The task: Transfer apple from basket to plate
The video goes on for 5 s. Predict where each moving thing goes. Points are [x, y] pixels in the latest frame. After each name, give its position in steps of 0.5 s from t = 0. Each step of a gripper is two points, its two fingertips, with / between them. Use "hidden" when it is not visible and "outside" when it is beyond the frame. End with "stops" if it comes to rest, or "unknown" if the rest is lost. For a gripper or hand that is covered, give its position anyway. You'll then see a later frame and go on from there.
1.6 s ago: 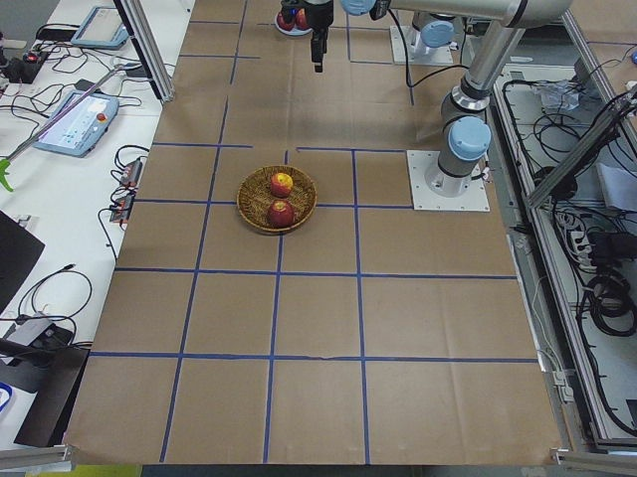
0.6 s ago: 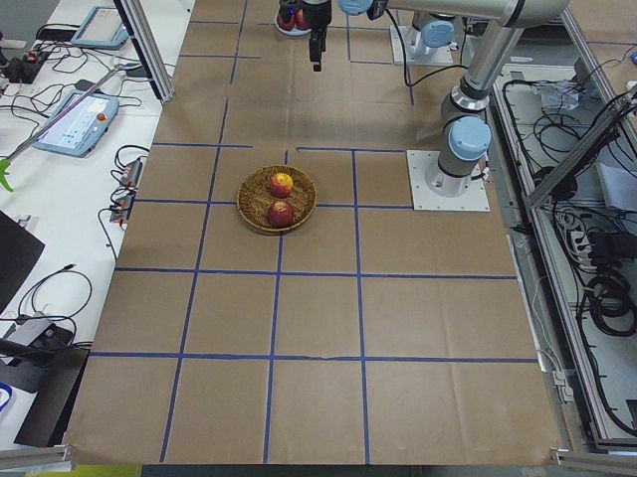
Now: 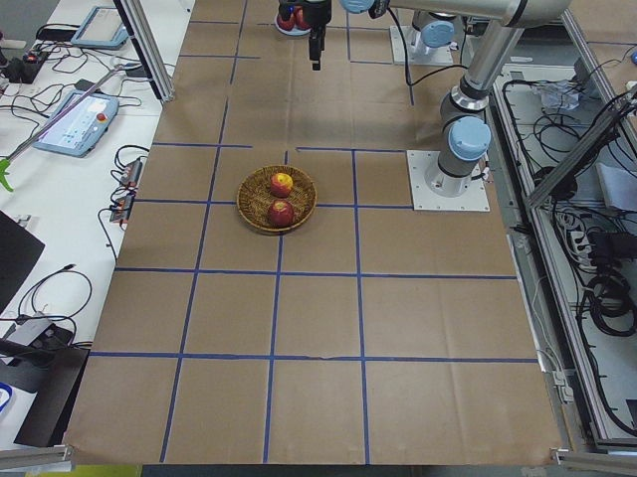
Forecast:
red-yellow apple: [282, 185] [282, 185] [282, 185] [282, 185] [282, 185] [282, 185] [282, 185] [282, 185] [282, 184] [280, 157] [276, 123]
robot's left gripper: [317, 71]/[320, 53] [306, 72]/[310, 53] [298, 87]/[303, 68] [283, 133]/[292, 112] [260, 169]/[273, 150] [268, 186]/[281, 166] [275, 192]/[287, 172] [280, 195]/[291, 175] [280, 194]/[288, 179] [272, 184]/[278, 173] [267, 135]/[270, 125]

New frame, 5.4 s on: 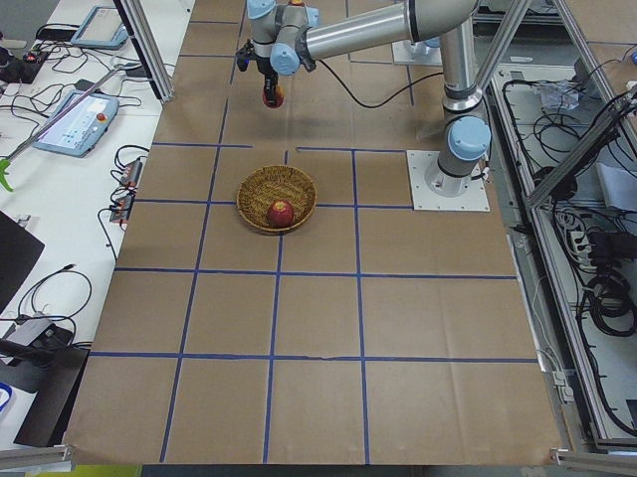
red-yellow apple: [273, 96] [282, 90] [287, 86] [286, 89] stops
robot's left gripper: [274, 106]/[276, 97] [285, 92]/[285, 84] [290, 95]/[290, 87] [287, 98]/[288, 89] [288, 101]/[289, 91] [286, 95]/[287, 80] [280, 76]/[282, 60] [278, 71]/[284, 54] [289, 71]/[295, 53] [305, 76]/[310, 57] [309, 76]/[315, 57]
robot's right gripper: outside outside outside outside outside outside outside outside outside [295, 19]/[297, 5] [284, 65]/[287, 50]

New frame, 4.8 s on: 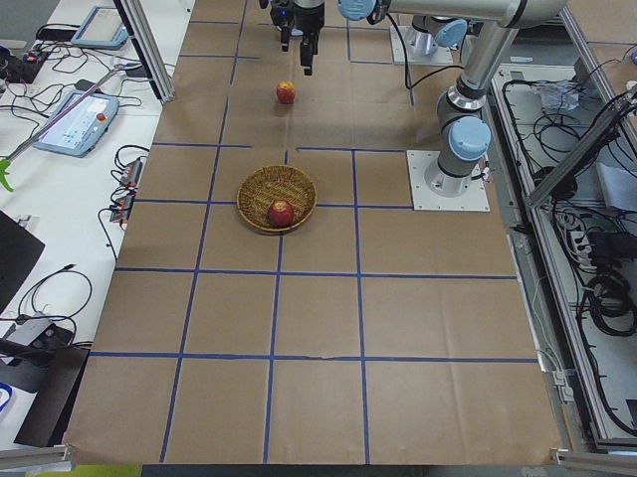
red-yellow apple: [286, 92] [286, 92] [284, 86] [283, 74] [281, 62] [282, 46] [284, 31] [286, 18] stops
robot's right gripper: [286, 52]/[289, 37] [282, 80]/[286, 65] [282, 96]/[285, 82] [285, 99]/[288, 88] [281, 68]/[283, 60] [289, 9]/[289, 1] outside outside [296, 3]/outside [295, 4]/outside outside

